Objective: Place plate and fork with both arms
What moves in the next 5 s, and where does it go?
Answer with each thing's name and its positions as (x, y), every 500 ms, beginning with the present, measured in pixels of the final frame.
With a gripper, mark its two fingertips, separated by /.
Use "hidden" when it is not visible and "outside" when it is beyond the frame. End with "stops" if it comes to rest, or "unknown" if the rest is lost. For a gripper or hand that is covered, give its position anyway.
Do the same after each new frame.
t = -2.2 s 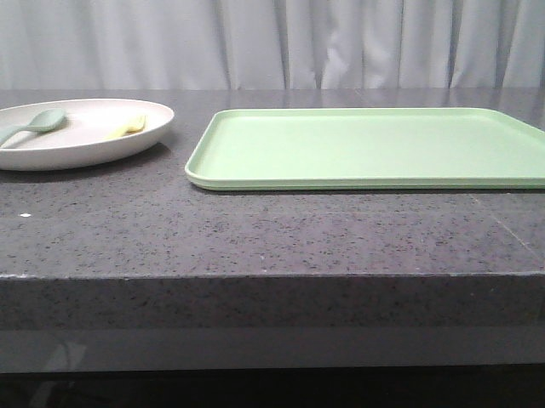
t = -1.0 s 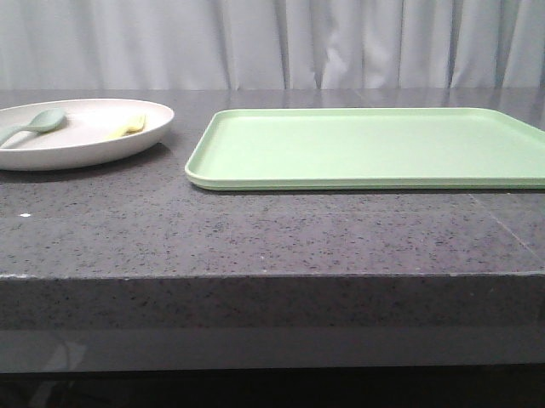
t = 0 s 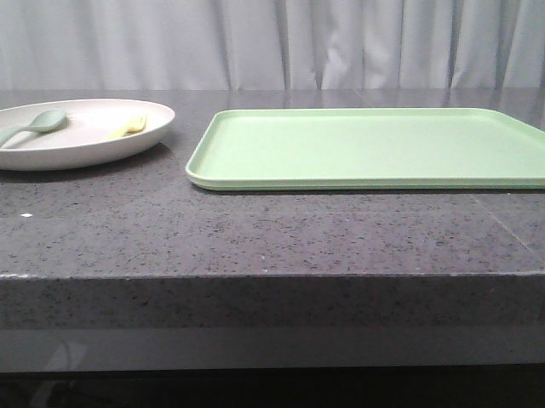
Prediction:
pale pink plate: (75, 134) (75, 134) (75, 134) (75, 134) (75, 134) (75, 134) (75, 134) (75, 134) (76, 134) (77, 134) (93, 113)
pale green spoon: (31, 127) (31, 127) (31, 127) (31, 127) (31, 127) (31, 127) (31, 127) (31, 127) (32, 126) (33, 125) (53, 105)

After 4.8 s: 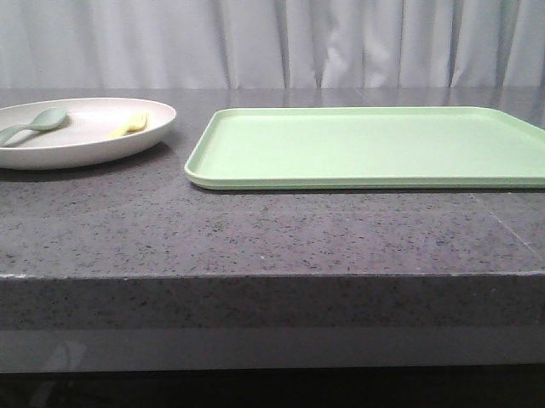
pale pink plate: (77, 133) (118, 82) (159, 30) (294, 44) (366, 106) (380, 123) (385, 130) stops
yellow plastic fork: (127, 127) hidden hidden (352, 41) (404, 108) (417, 124) (422, 131) stops
pale green spoon: (33, 125) (83, 75) (133, 24) (250, 36) (308, 94) (320, 112) (324, 120) stops
robot's left gripper: outside outside (46, 50)/(49, 48) (184, 41)/(186, 40) (260, 104)/(263, 103) (274, 129)/(276, 128) (278, 134)/(291, 127) (236, 100)/(260, 93) outside outside outside

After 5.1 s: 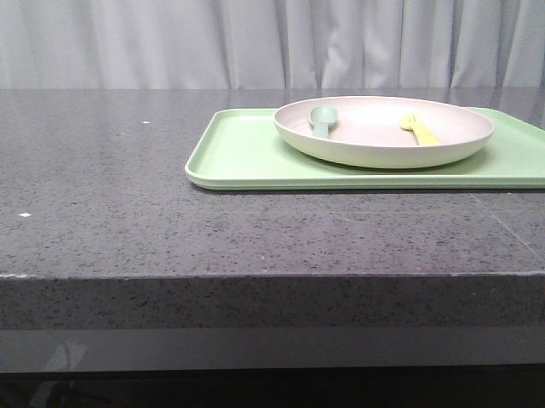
yellow plastic fork: (422, 133) (422, 133) (422, 133) (422, 133) (422, 133) (422, 133) (422, 133) (414, 133) (452, 120) (491, 106) (524, 101)
robot's right gripper: outside outside outside (419, 80)/(462, 79) (435, 120)/(473, 121) (429, 121)/(467, 125) (418, 123)/(453, 128) (421, 134)/(438, 137) (422, 134)/(437, 136) (491, 60)/(507, 62) (541, 101)/outside

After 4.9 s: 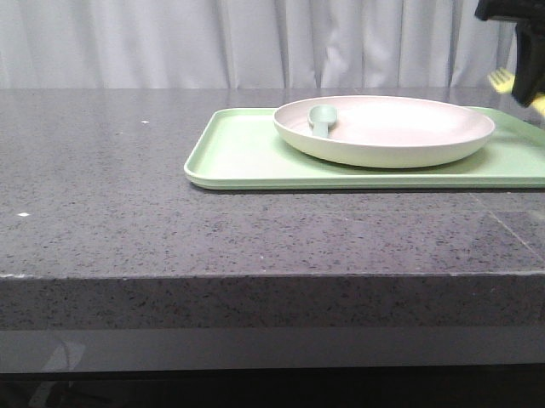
yellow plastic fork: (525, 94) (522, 137) (520, 141) stops
robot's right gripper: outside (525, 141)/(540, 143) (517, 128)/outside outside outside outside outside outside stops

